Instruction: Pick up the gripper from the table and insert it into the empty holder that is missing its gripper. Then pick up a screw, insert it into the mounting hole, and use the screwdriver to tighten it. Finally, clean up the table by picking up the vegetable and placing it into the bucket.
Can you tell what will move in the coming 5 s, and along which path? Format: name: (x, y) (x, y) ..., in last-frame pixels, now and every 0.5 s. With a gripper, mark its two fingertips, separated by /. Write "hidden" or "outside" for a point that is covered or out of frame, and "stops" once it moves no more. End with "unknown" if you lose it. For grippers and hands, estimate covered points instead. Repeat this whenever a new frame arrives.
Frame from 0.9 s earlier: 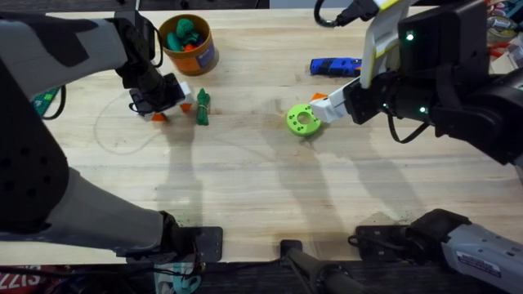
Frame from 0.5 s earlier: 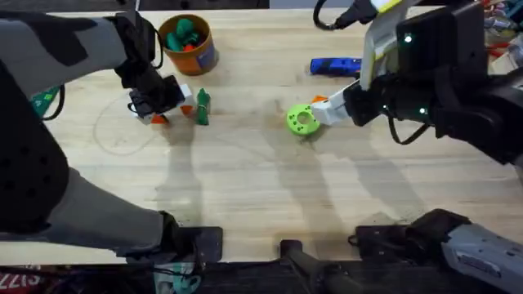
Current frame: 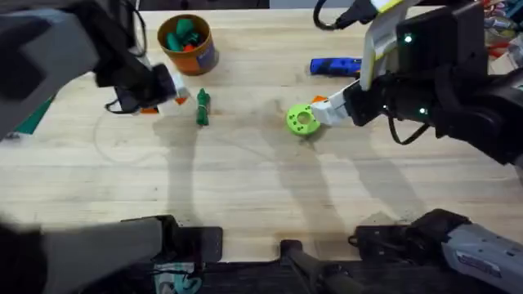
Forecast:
green toy vegetable bundle: (203, 107) (203, 107) (202, 107) (201, 107) (197, 77) (194, 39) (194, 27) (196, 32) stops
left gripper: (156, 112)/(181, 104) (177, 111)/(201, 107) (193, 111)/(215, 110) (194, 111)/(206, 110) (192, 77)/(201, 76) (188, 34)/(198, 34) (179, 24)/(201, 24) (167, 35)/(208, 35) (139, 42)/(196, 43) (127, 62)/(194, 63) (126, 67)/(195, 68)

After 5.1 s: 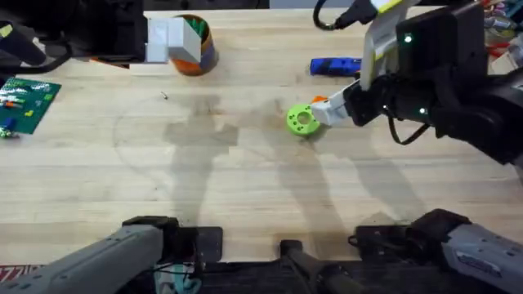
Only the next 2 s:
left gripper: (126, 67)/(195, 68) (128, 67)/(194, 69) (130, 69)/(193, 70) (134, 73)/(192, 75) (136, 77)/(190, 77)
right gripper: (317, 96)/(357, 73) (324, 95)/(364, 73) (334, 94)/(375, 73) (353, 95)/(396, 79) (364, 95)/(409, 82)

